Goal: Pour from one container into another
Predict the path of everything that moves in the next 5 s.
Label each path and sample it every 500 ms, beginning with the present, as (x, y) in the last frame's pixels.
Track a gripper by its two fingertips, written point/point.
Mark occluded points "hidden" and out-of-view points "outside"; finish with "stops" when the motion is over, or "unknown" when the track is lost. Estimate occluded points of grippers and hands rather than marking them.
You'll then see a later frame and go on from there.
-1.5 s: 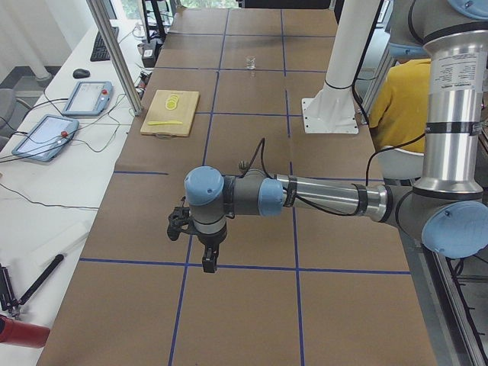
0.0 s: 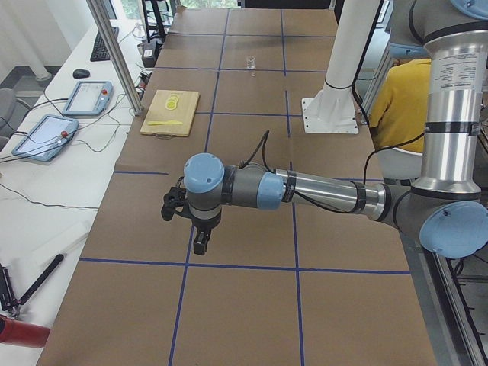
robot's left gripper: (203, 250)/(212, 223) (190, 230)/(205, 207) (190, 201)/(207, 184) (190, 187)/(208, 174) (206, 170)/(223, 158) (216, 168)/(231, 154) (223, 174)/(236, 159) (232, 176)/(243, 161) (239, 173)/(250, 158) stops

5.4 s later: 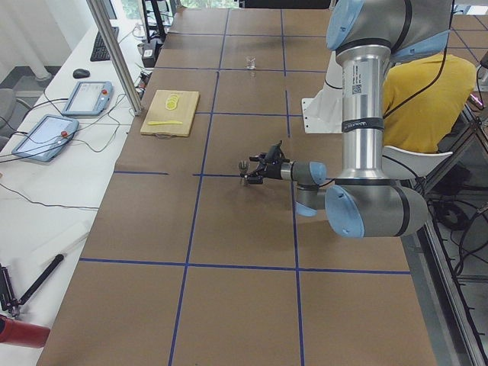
robot's left gripper: (241, 174)/(250, 160) (241, 180)/(249, 165) (241, 179)/(249, 165) (241, 179)/(248, 165) (241, 180)/(248, 166) (241, 182)/(248, 167) stops

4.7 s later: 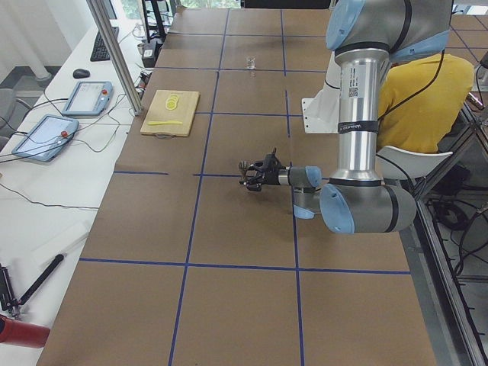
steel jigger: (243, 173) (243, 173) (243, 173) (243, 172) (242, 170) (239, 162) (233, 137) (227, 114) (230, 106) stops
robot's left gripper: (240, 182)/(245, 169) (239, 182)/(244, 169) (239, 180)/(243, 168) (239, 176)/(241, 171) (238, 174)/(239, 171) (234, 167)/(236, 164) (227, 146)/(229, 143) (224, 118)/(226, 115) (227, 108)/(230, 106) stops
robot's right gripper: (243, 10)/(238, 5) (243, 10)/(238, 5) (242, 10)/(238, 5) (242, 10)/(238, 5) (242, 10)/(238, 4) (242, 9)/(237, 4) (241, 8)/(236, 3) (244, 10)/(237, 6) (243, 15)/(238, 11) (242, 39)/(240, 33) (247, 52)/(247, 44)

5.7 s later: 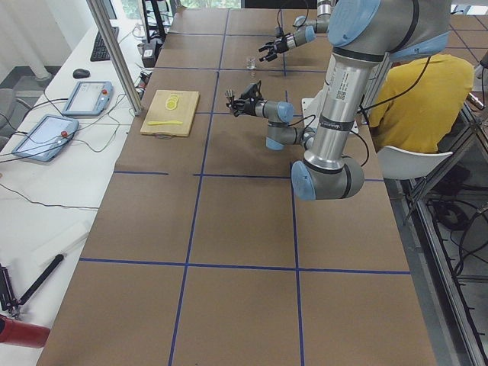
robot's right gripper: (259, 62)/(258, 53) (258, 67)/(258, 59) (258, 69)/(258, 60) (258, 69)/(258, 61) (255, 68)/(256, 59) (253, 69)/(254, 60) (252, 69)/(253, 60) (252, 69)/(253, 60) (250, 72)/(251, 63) stops

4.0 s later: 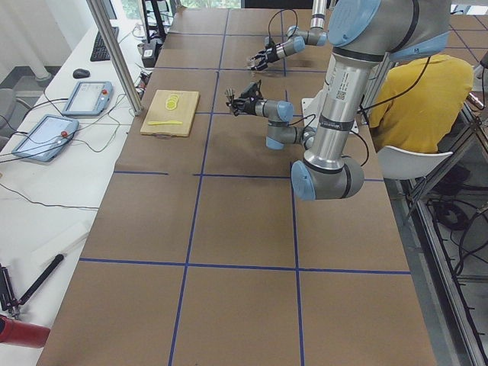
steel jigger: (230, 101) (230, 100) (230, 100) (230, 100) (230, 100) (230, 99) (232, 99) (236, 99) (240, 98) (242, 98) (243, 96)
robot's left gripper: (228, 105)/(230, 102) (227, 104)/(230, 102) (228, 104)/(230, 102) (228, 104)/(230, 102) (228, 104)/(230, 102) (228, 104)/(230, 101) (229, 105)/(231, 102) (234, 104)/(237, 103) (237, 104)/(240, 102) (239, 101)/(242, 99) (239, 99)/(242, 98)
robot's right gripper: (250, 72)/(251, 63) (249, 73)/(250, 65) (248, 72)/(248, 66) (247, 69)/(247, 65) (245, 66)/(245, 61) (244, 71)/(243, 66) (242, 76)/(241, 71) (241, 78)/(240, 73) (242, 77)/(241, 71) stops

